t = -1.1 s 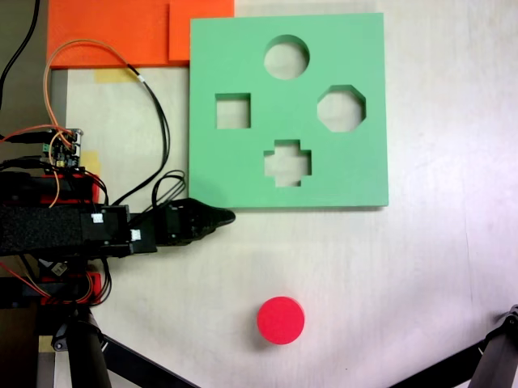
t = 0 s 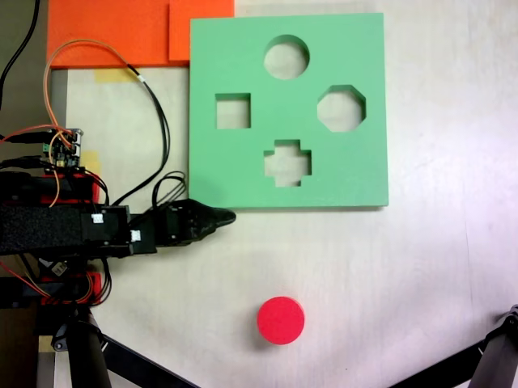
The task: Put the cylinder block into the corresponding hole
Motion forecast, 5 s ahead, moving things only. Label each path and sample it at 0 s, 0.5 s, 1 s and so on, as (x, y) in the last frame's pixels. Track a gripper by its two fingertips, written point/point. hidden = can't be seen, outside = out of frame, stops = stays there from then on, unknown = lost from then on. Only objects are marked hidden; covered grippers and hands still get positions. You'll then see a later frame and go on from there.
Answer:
red cylinder block: (280, 320) (280, 320) (280, 320) (280, 320) (282, 319) (286, 317) (295, 318) (305, 320) (314, 321) (319, 321) (314, 282)
black robot gripper: (233, 218)/(235, 217) (238, 234)/(226, 270) (247, 253)/(214, 315) (270, 274)/(214, 340) (295, 288)/(243, 348) (305, 294)/(277, 344) (320, 297)/(282, 352) (334, 299)/(288, 359) (349, 302)/(294, 366) (346, 304)/(313, 358) (337, 260)/(317, 317)

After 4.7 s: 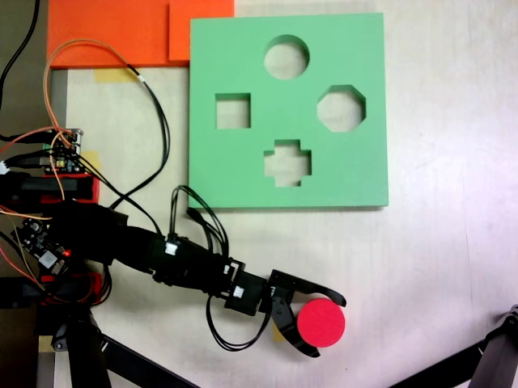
red cylinder block: (321, 322) (309, 255) (288, 144) (274, 52) (285, 36) (289, 41) (286, 41) (285, 47) (286, 51) stops
black robot gripper: (345, 305)/(319, 355) (331, 230)/(316, 292) (294, 121)/(306, 172) (266, 29)/(301, 71) (276, 13)/(313, 52) (279, 20)/(316, 58) (276, 20)/(313, 56) (275, 23)/(311, 79) (272, 40)/(300, 122) (269, 154)/(284, 201) (248, 224)/(253, 231)

